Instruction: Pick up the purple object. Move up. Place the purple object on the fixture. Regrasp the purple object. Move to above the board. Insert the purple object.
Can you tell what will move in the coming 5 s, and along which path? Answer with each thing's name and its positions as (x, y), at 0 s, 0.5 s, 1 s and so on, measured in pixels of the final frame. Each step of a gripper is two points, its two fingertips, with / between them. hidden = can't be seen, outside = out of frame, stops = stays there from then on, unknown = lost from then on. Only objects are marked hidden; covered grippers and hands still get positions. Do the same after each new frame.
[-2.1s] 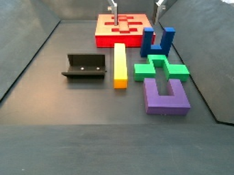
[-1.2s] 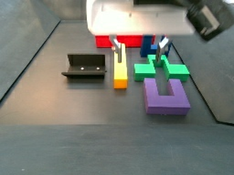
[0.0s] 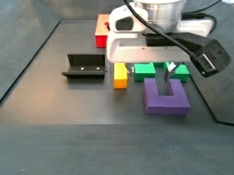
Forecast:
purple U-shaped block: (166, 98) (166, 98) (166, 98) (166, 98) (166, 97) (164, 96) (162, 95) (164, 90) (163, 78) (152, 65) (135, 48)
gripper: (132, 80)/(163, 80) (135, 85)/(164, 86) (133, 84)/(162, 85) (133, 88)/(162, 88) (141, 87)/(154, 88) (138, 87)/(151, 87) (137, 85)/(150, 86) (137, 84)/(149, 85) (139, 72)/(153, 73) (128, 58)/(143, 60) (108, 29)/(124, 31)

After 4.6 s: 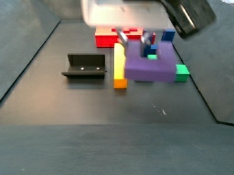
purple U-shaped block: (150, 63) (131, 44) (115, 35) (103, 38) (94, 40) (89, 46) (85, 52) (83, 56) stops
gripper: (124, 53)/(139, 54) (106, 26)/(121, 27) (96, 20)/(110, 22) (86, 25)/(99, 27) (78, 26)/(91, 28) (72, 33)/(84, 35) (65, 42)/(77, 42) (65, 46)/(77, 46) (65, 47)/(77, 47) (53, 38)/(81, 38) (42, 27)/(71, 26)

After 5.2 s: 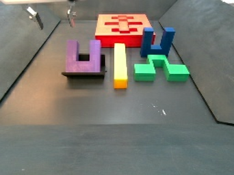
purple U-shaped block: (83, 58) (83, 58) (83, 58) (83, 58) (83, 58) (83, 58) (83, 58) (83, 57) (82, 55) (81, 54) (79, 48)
gripper: (40, 26)/(70, 25) (38, 20)/(67, 20) (40, 22)/(69, 24) (46, 31)/(75, 32) (51, 41)/(80, 41) (54, 44)/(82, 45) (56, 48)/(83, 48) (63, 49)/(80, 49) (64, 47)/(76, 47) stops

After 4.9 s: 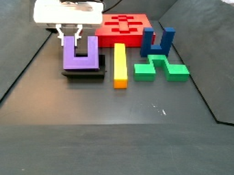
purple U-shaped block: (81, 54) (72, 25) hidden hidden hidden hidden hidden hidden (123, 2) (122, 6) (123, 9)
gripper: (63, 46)/(75, 46) (52, 20)/(67, 21) outside outside outside outside outside outside outside outside outside

